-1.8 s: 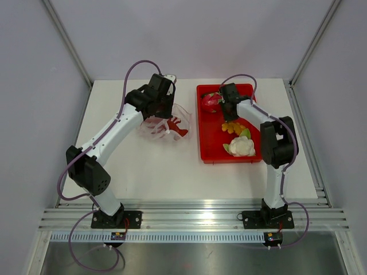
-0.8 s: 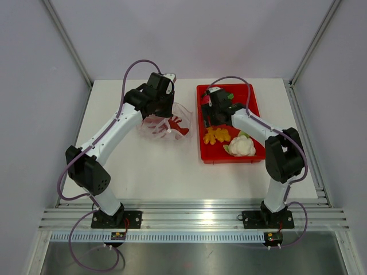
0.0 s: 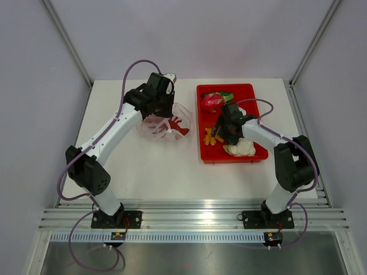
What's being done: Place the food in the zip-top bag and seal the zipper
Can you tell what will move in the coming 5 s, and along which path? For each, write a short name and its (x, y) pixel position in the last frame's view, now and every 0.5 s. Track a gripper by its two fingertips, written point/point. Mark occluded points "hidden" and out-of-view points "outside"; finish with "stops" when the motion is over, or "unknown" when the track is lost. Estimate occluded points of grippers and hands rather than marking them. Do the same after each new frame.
yellow ginger root: (217, 136) (217, 136) (219, 134) (220, 127) (213, 119) (192, 127) (181, 128) (178, 125) (173, 123) (168, 128) (168, 130)
robot's left gripper: (171, 114)/(172, 114) (171, 114)/(171, 114) (172, 115)/(172, 115) (172, 116)/(172, 116) (174, 115)/(174, 115) (174, 115)/(175, 115) (173, 119)/(174, 119) (173, 122)/(173, 122) (175, 122)/(175, 122) (174, 121)/(174, 121) (175, 118)/(175, 118)
robot's right gripper: (213, 136)/(226, 142) (208, 145)/(224, 151) (210, 141)/(220, 145) (222, 135)/(222, 135) (216, 127)/(216, 127) (197, 137)/(197, 137) (187, 134)/(187, 134) (185, 132)/(185, 132) (177, 127)/(177, 127) (169, 130)/(179, 133) (186, 127)/(197, 130)

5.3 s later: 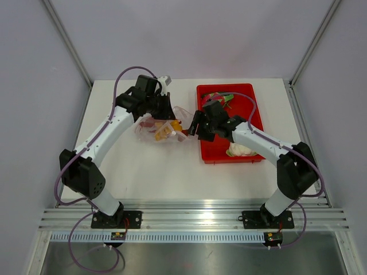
clear zip-top bag: (165, 126) (164, 109) (154, 103) (152, 119) (157, 123) (159, 125) (159, 129) stops
yellow ginger root: (168, 129) (162, 113) (143, 111) (134, 127) (139, 133) stops
white cauliflower with green leaves: (243, 146) (243, 146) (243, 146) (243, 146) (243, 146) (243, 146) (243, 146) (242, 143) (243, 139) (244, 138) (243, 135)
red toy lobster: (164, 128) (163, 116) (158, 111) (152, 123) (157, 126) (160, 128) (161, 131) stops
robot's left gripper: (175, 118)/(175, 118) (162, 101)/(162, 101) (148, 100)/(148, 100) (147, 98)/(147, 98) (163, 112)/(173, 113) (167, 110)/(167, 110) (167, 112)/(168, 112) (169, 112)/(170, 112) stops
robot's right gripper: (188, 134)/(198, 137) (179, 106)/(179, 106) (171, 118)/(171, 118) (179, 111)/(179, 111) (186, 128)/(186, 128) (185, 122)/(185, 122) (201, 119)/(214, 122) (235, 147)/(249, 151) (230, 123)/(243, 125) (218, 144)/(227, 144) (207, 152)/(209, 151)

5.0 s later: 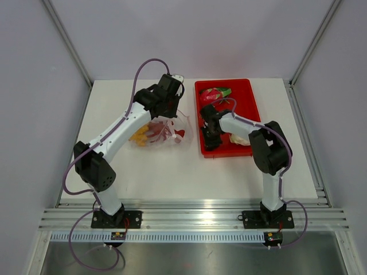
clear zip-top bag: (161, 130) (161, 130) (161, 130) (161, 131) (160, 132) (160, 132) (159, 132) (159, 133) (160, 132) (161, 131) (169, 128)
yellow ginger root: (139, 135) (139, 135) (139, 135) (139, 135) (139, 135) (139, 136) (138, 136) (138, 136) (139, 135) (140, 134) (148, 133)
white cauliflower with green leaves: (243, 135) (244, 133) (244, 133) (240, 135) (229, 131) (211, 123) (212, 127) (214, 128) (217, 130) (223, 132) (220, 121)
robot's right gripper: (207, 152)/(210, 151) (219, 119)/(234, 121) (226, 133)/(241, 132) (227, 136)/(231, 135) (222, 121)/(222, 121) (210, 119)/(226, 120) (203, 126)/(220, 123) (206, 123)/(223, 122) (208, 121)/(222, 121) (222, 123)/(227, 124) (224, 109)/(230, 112)

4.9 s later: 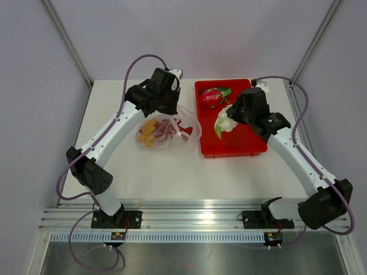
clear zip-top bag: (169, 128) (169, 128) (170, 130) (168, 130) (168, 129) (169, 129) (168, 133) (166, 147) (176, 153) (185, 148) (191, 146)
yellow ginger root: (147, 132) (149, 133) (149, 133) (148, 133) (149, 134) (149, 135) (151, 140) (157, 159) (168, 164) (175, 159) (181, 157)
white cauliflower with green leaves: (226, 120) (204, 124) (193, 124) (192, 126) (191, 126) (188, 122) (183, 124) (176, 133) (184, 136) (190, 133) (195, 131)
red toy lobster: (166, 130) (166, 131) (166, 132) (165, 132) (165, 132) (166, 132) (164, 135) (162, 150) (173, 156) (181, 153) (187, 151)
robot's left gripper: (176, 111)/(176, 111) (179, 111)/(179, 111) (180, 114)/(180, 114) (179, 115)/(179, 115) (181, 117)/(181, 117) (182, 117)/(182, 117) (183, 118)/(183, 118) (183, 117)/(183, 118) (188, 118)/(188, 118) (193, 112)/(193, 112) (197, 110)/(197, 110)
robot's right gripper: (229, 111)/(235, 114) (207, 115)/(211, 120) (196, 115)/(198, 121) (198, 117)/(201, 124) (190, 117)/(194, 122) (190, 113)/(194, 118) (187, 115)/(191, 121) (175, 120)/(184, 127) (181, 122)/(194, 128) (186, 116)/(203, 122) (190, 114)/(207, 120)

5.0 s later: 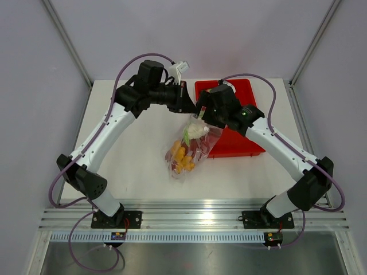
clear zip-top bag: (191, 146) (189, 151) (184, 150) (184, 150) (181, 151) (148, 157) (153, 156) (157, 151) (157, 150) (155, 149) (153, 148)
yellow ginger root: (182, 158) (181, 162) (174, 161) (172, 161) (167, 161) (145, 166) (146, 164) (149, 160) (147, 159) (143, 156) (138, 153)
white cauliflower with green leaves: (196, 131) (193, 135) (189, 134) (189, 135) (187, 136) (167, 138) (174, 137) (178, 133) (175, 135) (168, 141) (160, 147)
red toy lobster: (187, 151) (185, 154) (181, 152) (179, 153) (175, 154) (141, 162) (146, 160) (150, 157) (150, 155) (149, 153) (147, 151)
robot's left gripper: (197, 110)/(197, 110) (198, 118)/(198, 118) (193, 117)/(193, 117) (194, 118)/(194, 118) (188, 118)/(188, 118) (173, 123)/(173, 123) (173, 122)/(173, 122) stops
robot's right gripper: (190, 114)/(208, 120) (192, 120)/(202, 124) (185, 119)/(202, 126) (189, 118)/(203, 125) (189, 119)/(201, 127) (186, 103)/(198, 112) (203, 106)/(214, 116) (194, 118)/(200, 123) (186, 121)/(188, 122) (174, 132)/(176, 132) (164, 135)/(166, 136)

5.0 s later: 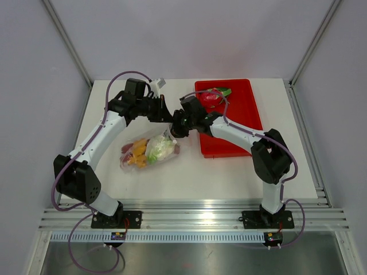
clear zip-top bag: (153, 148) (156, 143) (160, 139) (163, 136) (168, 116) (166, 117) (164, 120) stops
yellow ginger root: (138, 153) (143, 150) (145, 148) (147, 147) (159, 135) hidden hidden hidden hidden hidden hidden
white cauliflower with green leaves: (160, 147) (164, 143) (166, 142) (166, 140) (163, 128) (165, 133) (163, 137) (166, 139) stops
red toy lobster: (147, 151) (151, 147) (154, 144) (158, 141) (169, 119) (168, 119) (167, 118) (167, 119) (170, 118) stops
robot's left gripper: (174, 120)/(174, 120) (176, 118)/(176, 118) (176, 115)/(176, 115) (174, 113)/(174, 113) (163, 101)/(163, 101) (153, 105)/(164, 104) (139, 103)/(153, 102) (137, 102)/(150, 101) (152, 101)/(152, 101) stops
robot's right gripper: (164, 135)/(166, 136) (179, 119)/(189, 123) (191, 126)/(203, 130) (192, 132)/(193, 133) (179, 102)/(179, 102) (171, 104)/(171, 104) (169, 106)/(169, 106) (168, 108)/(168, 108) (170, 109)/(183, 106) (188, 136)/(199, 128) (173, 143)/(183, 135)

